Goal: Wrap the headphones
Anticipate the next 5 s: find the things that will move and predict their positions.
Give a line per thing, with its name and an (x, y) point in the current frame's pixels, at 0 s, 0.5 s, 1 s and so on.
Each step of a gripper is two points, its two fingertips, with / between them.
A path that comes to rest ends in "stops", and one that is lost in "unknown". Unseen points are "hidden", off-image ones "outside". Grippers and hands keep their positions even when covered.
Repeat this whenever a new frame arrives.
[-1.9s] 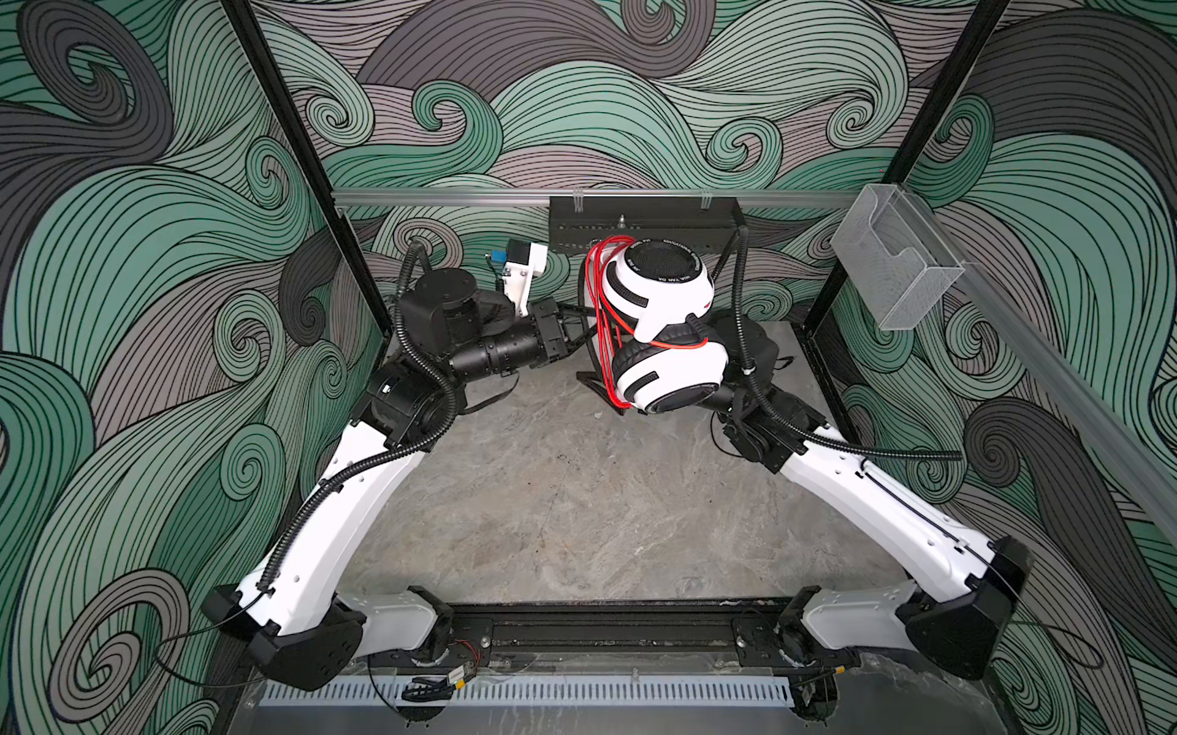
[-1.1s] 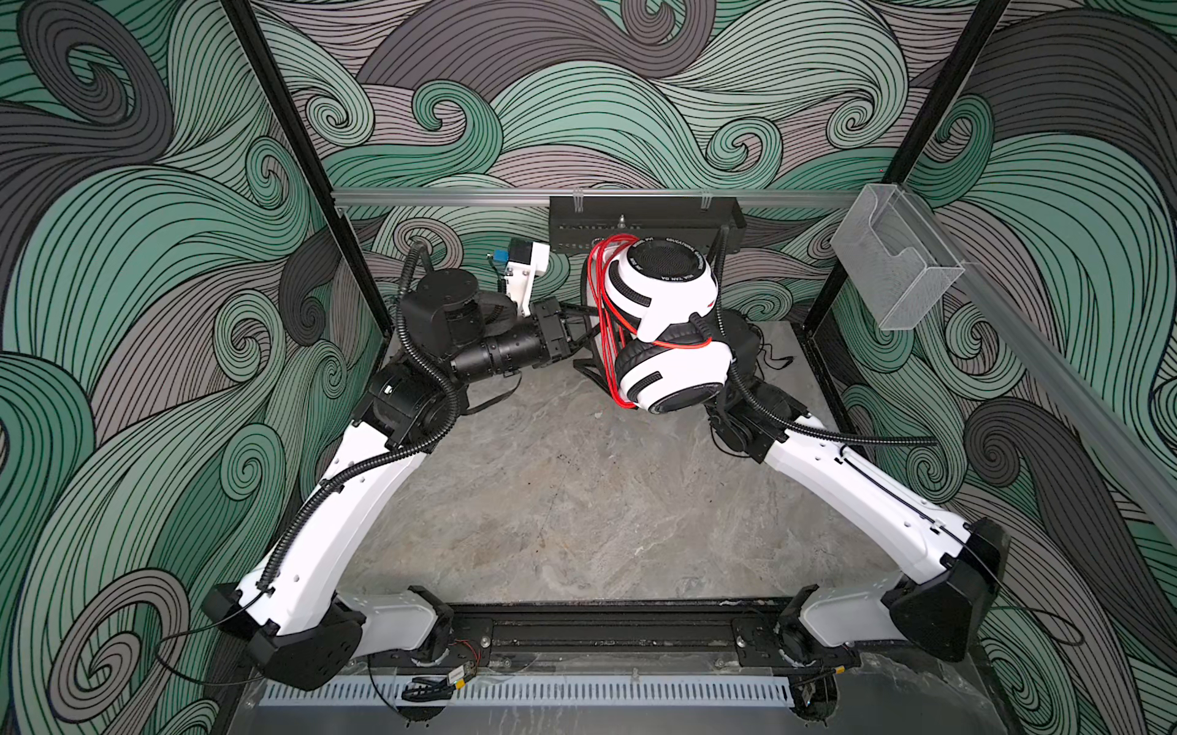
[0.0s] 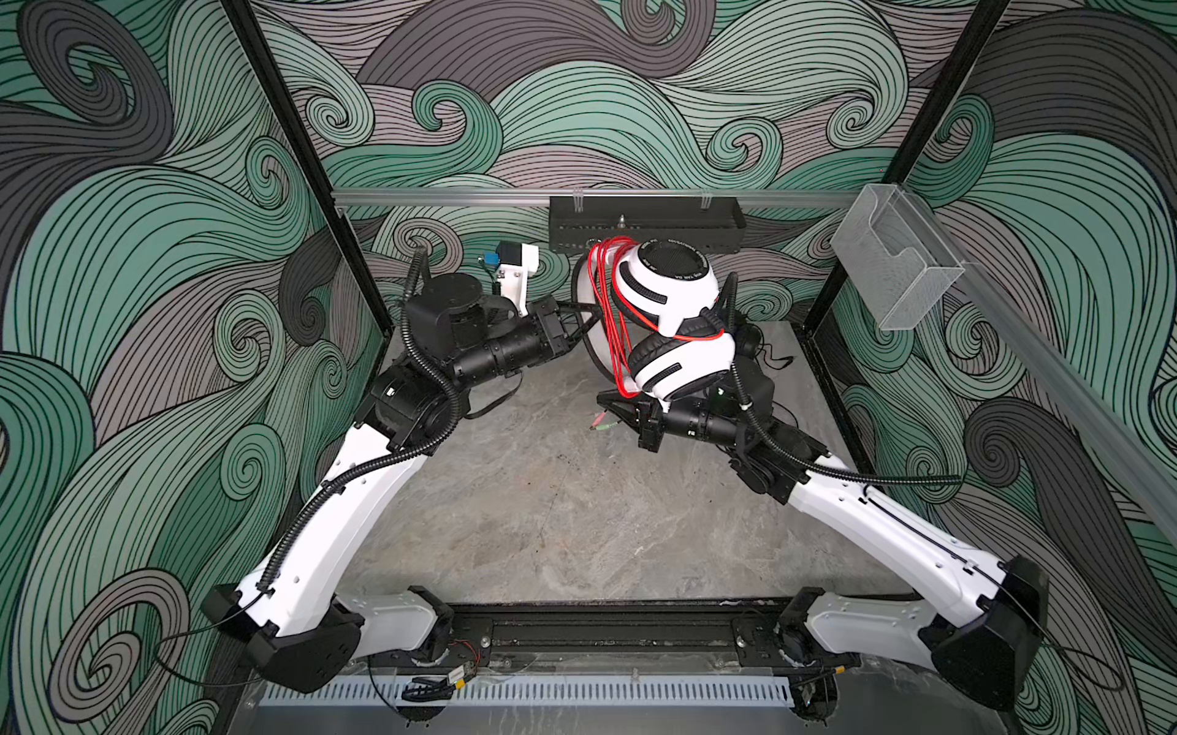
white headphones with red cable: (653, 320) (648, 313) (627, 307) (612, 332) (605, 381) (599, 424) (599, 453) (601, 483) (612, 480) stops
robot's left gripper: (596, 310)/(598, 309) (596, 306)/(597, 306) (578, 306)/(579, 305) (530, 335)/(532, 334) (526, 372)/(528, 372) (531, 403)/(533, 404) (545, 423)/(546, 424) (552, 454)/(553, 455) (563, 466)/(565, 466) stops
robot's right gripper: (597, 400)/(598, 398) (596, 428)/(597, 424) (603, 439)/(605, 436) (626, 469)/(628, 465) (620, 472)/(622, 467) (621, 467)/(622, 462) (601, 446)/(602, 442) (607, 465)/(608, 462) (609, 469)/(611, 466) (608, 470)/(619, 459) (628, 473)/(646, 454)

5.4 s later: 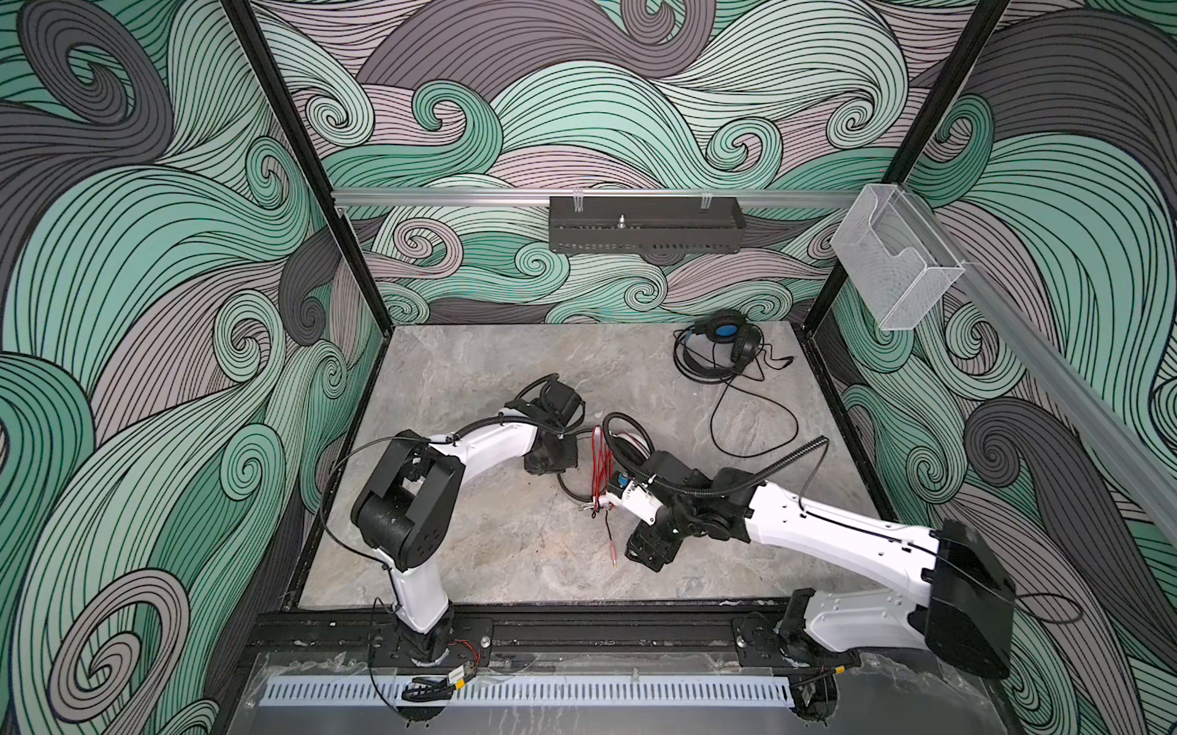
white headphones with red cable: (611, 467) (612, 461) (612, 459) (611, 464) (611, 468) (611, 470) (610, 471) (605, 453) (596, 401) (555, 369) (554, 377)
robot's left gripper: (561, 468)/(563, 468) (563, 469)/(565, 469) (565, 467)/(566, 467) (562, 467)/(563, 466) (562, 472)/(564, 471) (562, 472)/(563, 472) (563, 474)/(564, 474) (560, 476)/(561, 476) (550, 409)/(552, 408) (518, 384)/(520, 383) (512, 389)/(515, 388)
robot's right gripper: (628, 556)/(647, 523) (613, 558)/(631, 529) (617, 534)/(624, 526) (633, 506)/(635, 504) (622, 465)/(623, 463) (613, 467)/(615, 466) (612, 473)/(622, 461) (615, 453)/(631, 437) (632, 430)/(671, 402) (652, 427)/(696, 401) (658, 419)/(702, 398)

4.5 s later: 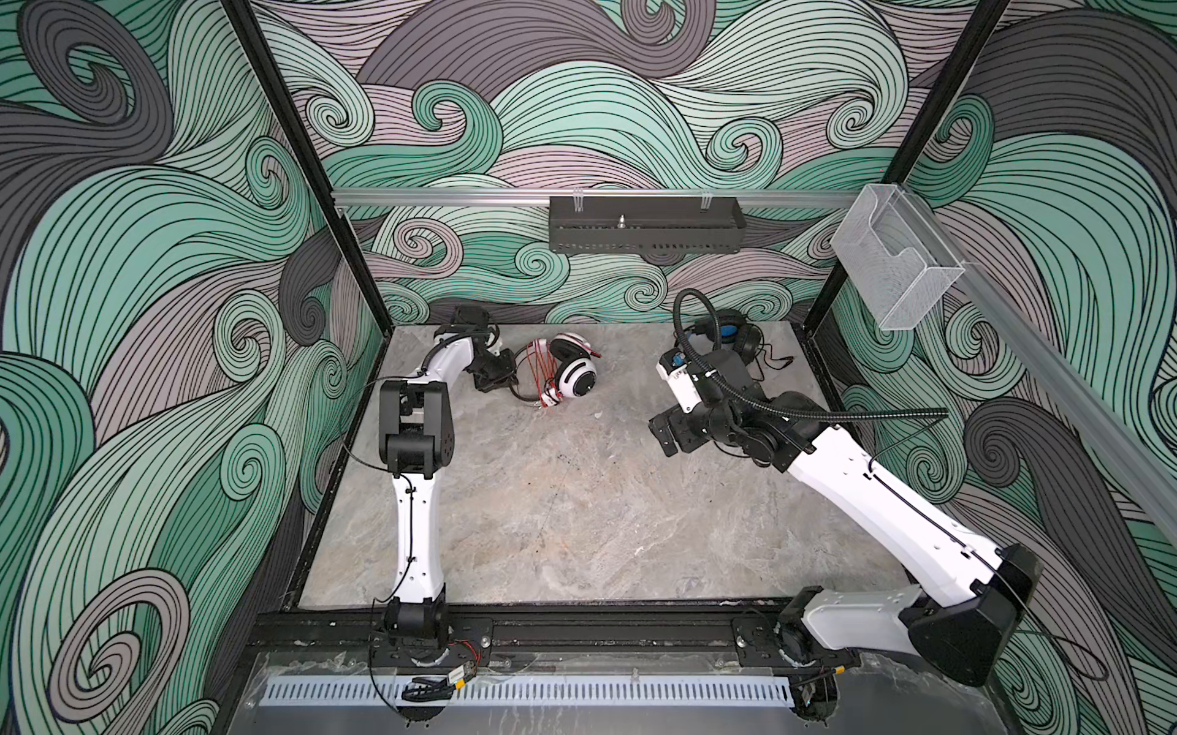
black and blue headphones: (719, 345) (719, 345) (719, 345) (719, 345) (719, 345) (717, 351) (712, 366) (679, 424) (660, 454) stops
robot's left gripper: (518, 384)/(520, 383) (512, 389)/(515, 388) (497, 381)/(515, 373) (514, 435)/(541, 426) (532, 428)/(559, 422) (498, 396)/(527, 389) (490, 400)/(518, 392) (493, 428)/(520, 419) (511, 470)/(542, 461) (566, 497)/(600, 488) (596, 488)/(624, 477)
robot's right gripper: (652, 427)/(696, 401) (658, 419)/(702, 398) (664, 375)/(708, 366) (675, 365)/(713, 356) (679, 358)/(715, 352) (676, 374)/(709, 374) (678, 376)/(709, 383) (648, 427)/(679, 437) (602, 453)/(633, 464) (641, 428)/(678, 418) (678, 424)/(719, 406)

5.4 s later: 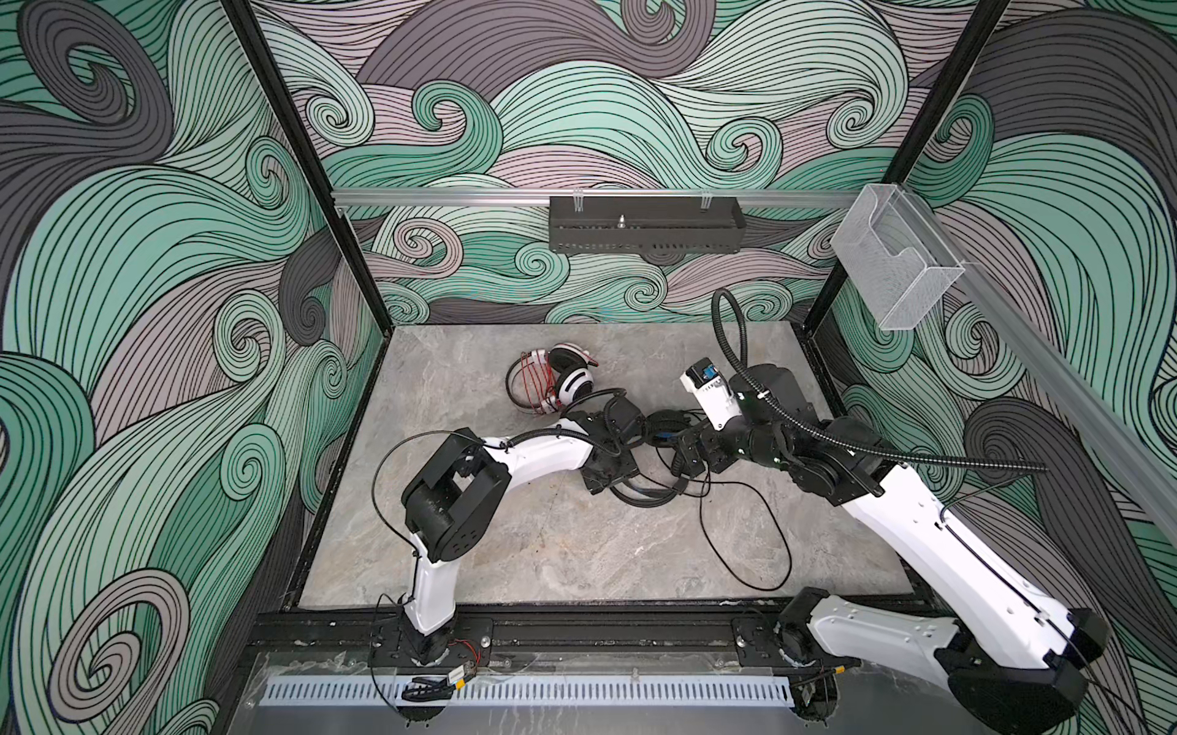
black and blue headphones: (657, 459) (660, 459) (660, 436) (645, 408) (633, 422) (636, 426) (648, 434) (638, 443) (581, 411) (572, 399) (576, 389)
robot's left gripper: (604, 486)/(629, 474) (607, 494)/(626, 487) (602, 468)/(604, 468) (586, 357)/(588, 358) (575, 375)/(577, 376) (582, 388)/(584, 389) (594, 402)/(596, 403) (577, 411)/(579, 412) (498, 400)/(501, 401) (495, 382)/(497, 382) (482, 367)/(485, 368)
robot's right gripper: (671, 440)/(711, 413) (674, 438)/(715, 408) (679, 438)/(725, 406) (681, 428)/(728, 400) (669, 437)/(711, 414) (637, 449)/(666, 429) (615, 430)/(630, 422) (644, 389)/(645, 388) (735, 365)/(737, 365) (729, 388)/(768, 384) (687, 443)/(714, 420)

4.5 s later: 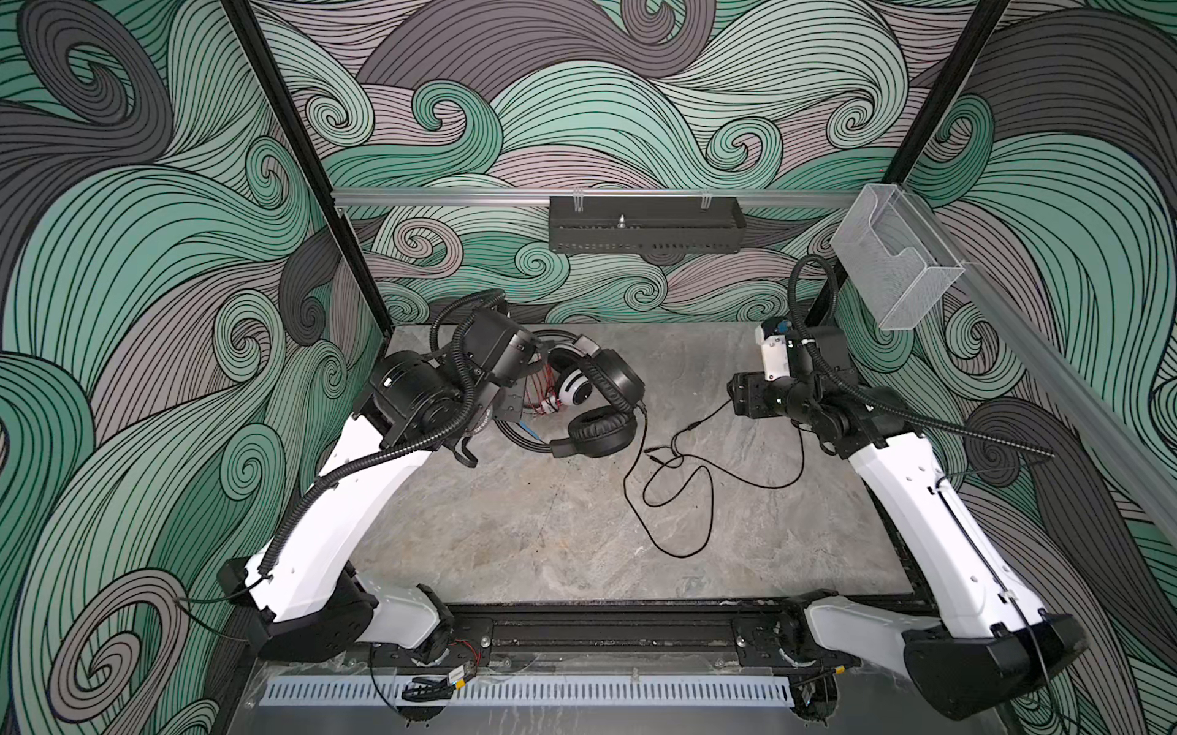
black and blue headphones: (572, 399) (576, 389) (580, 379) (580, 370) (577, 362) (575, 354) (559, 361) (549, 405) (583, 462) (605, 475) (617, 461)
robot's left gripper: (495, 382)/(497, 382) (482, 367)/(485, 368) (499, 356)/(502, 356) (511, 352)/(514, 353) (511, 345)/(513, 345) (497, 350)/(499, 350) (484, 357)/(487, 356) (475, 395)/(478, 395) (532, 425)/(534, 426) (547, 433)/(549, 434) (555, 427)/(556, 428)
robot's right gripper: (729, 388)/(768, 384) (686, 443)/(714, 420) (644, 455)/(653, 424) (620, 473)/(624, 448) (616, 478)/(620, 465) (627, 482)/(631, 471) (650, 466)/(651, 465) (688, 415)/(690, 413) (609, 395)/(609, 392) (630, 393)/(638, 378) (658, 393)/(681, 365)

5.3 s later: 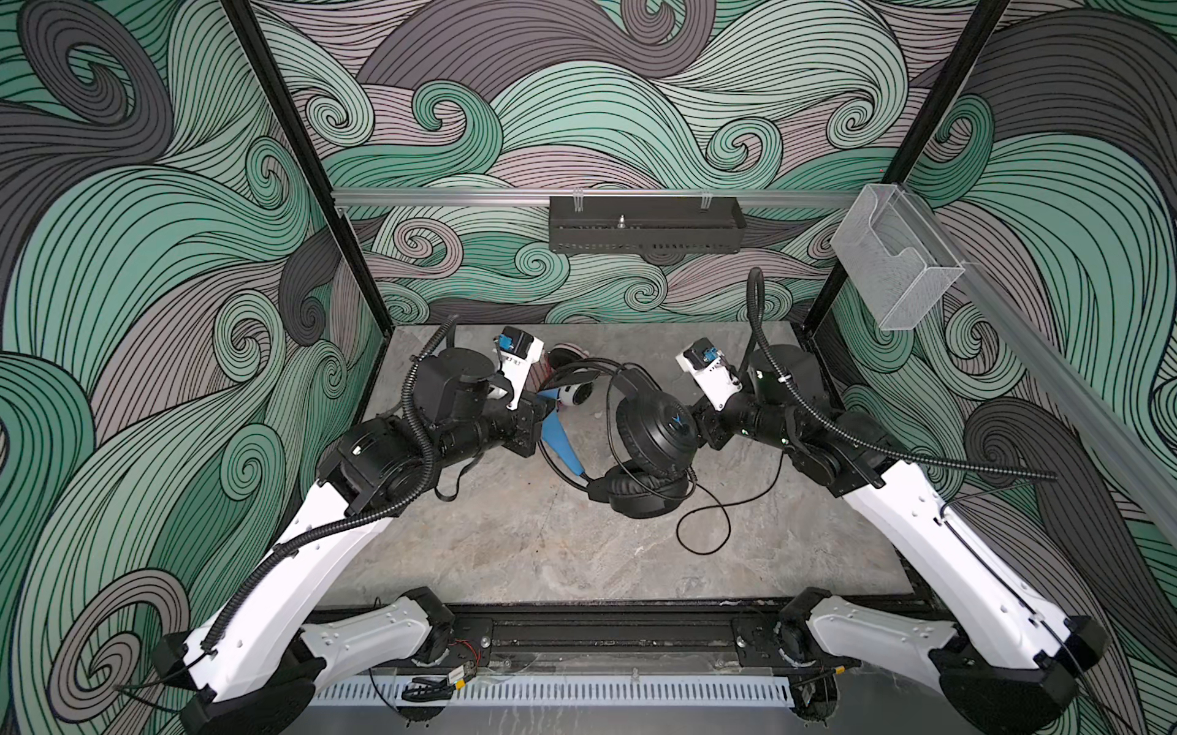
black and blue headphones: (622, 439) (623, 424) (618, 397) (612, 369) (598, 325) (584, 339) (599, 407) (603, 442) (610, 447) (603, 445) (594, 443)
robot's left gripper: (552, 404)/(554, 404) (552, 389)/(554, 390) (542, 364)/(545, 364) (534, 356)/(536, 357) (524, 337)/(526, 336) (509, 344)/(511, 343) (526, 388)/(528, 388) (534, 416)/(537, 417) (548, 426)/(550, 427) (544, 431)/(546, 432) (516, 414)/(518, 415)
robot's right gripper: (667, 410)/(695, 383) (631, 425)/(651, 398) (630, 439)/(638, 429) (634, 445)/(637, 442) (635, 463)/(636, 462) (622, 487)/(623, 485) (602, 465)/(603, 462) (609, 454)/(610, 451) (596, 470)/(597, 468) (580, 477)/(581, 474) (610, 454)/(611, 452)

